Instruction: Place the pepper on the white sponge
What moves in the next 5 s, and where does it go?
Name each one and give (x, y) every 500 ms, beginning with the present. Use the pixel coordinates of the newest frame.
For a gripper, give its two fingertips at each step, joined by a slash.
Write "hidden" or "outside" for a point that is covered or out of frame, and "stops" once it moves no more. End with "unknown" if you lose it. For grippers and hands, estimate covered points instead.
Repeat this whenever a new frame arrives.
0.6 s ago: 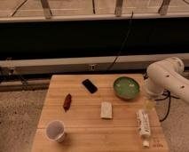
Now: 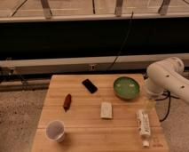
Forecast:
robot's right gripper: (146, 109)/(140, 88) (146, 109)/(140, 88) (145, 109)/(140, 88) (135, 105)/(128, 85) (126, 103)/(118, 83) (120, 101)/(110, 82) (113, 98)/(101, 81) (105, 96)/(92, 81) (101, 95)/(86, 81) (98, 94)/(83, 81) (95, 93)/(79, 82)

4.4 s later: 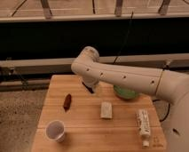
robot's right gripper: (99, 94)/(84, 81) (95, 93)/(79, 81) (92, 93)/(76, 82) (88, 95)/(72, 85) (84, 96)/(68, 88) (82, 98)/(66, 90) (80, 100)/(63, 92) (78, 101)/(62, 95) (78, 101)/(62, 95) (78, 100)/(61, 96) (77, 100)/(60, 95)

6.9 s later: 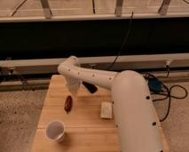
dark red pepper: (69, 104) (70, 104) (70, 104) (70, 104) (70, 104) (70, 104) (70, 104) (70, 104) (73, 105) (73, 102) (76, 100)
robot's right gripper: (74, 94)/(73, 94) (79, 95)/(72, 93) (83, 94)/(79, 93) (87, 95)/(74, 92) (90, 95)/(72, 91) (85, 97)/(67, 94) (80, 99)/(62, 99) (80, 101)/(62, 102) (76, 103)/(67, 103) (71, 101)/(70, 101) (73, 98)/(72, 98)

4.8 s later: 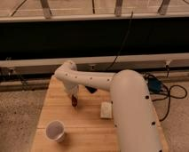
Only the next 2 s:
dark red pepper: (74, 100) (80, 100) (86, 100) (93, 100) (98, 102)
robot's right gripper: (73, 98)/(72, 98) (78, 98)/(76, 98) (84, 98)/(83, 98) (92, 98)/(91, 97) (97, 99)/(96, 99)

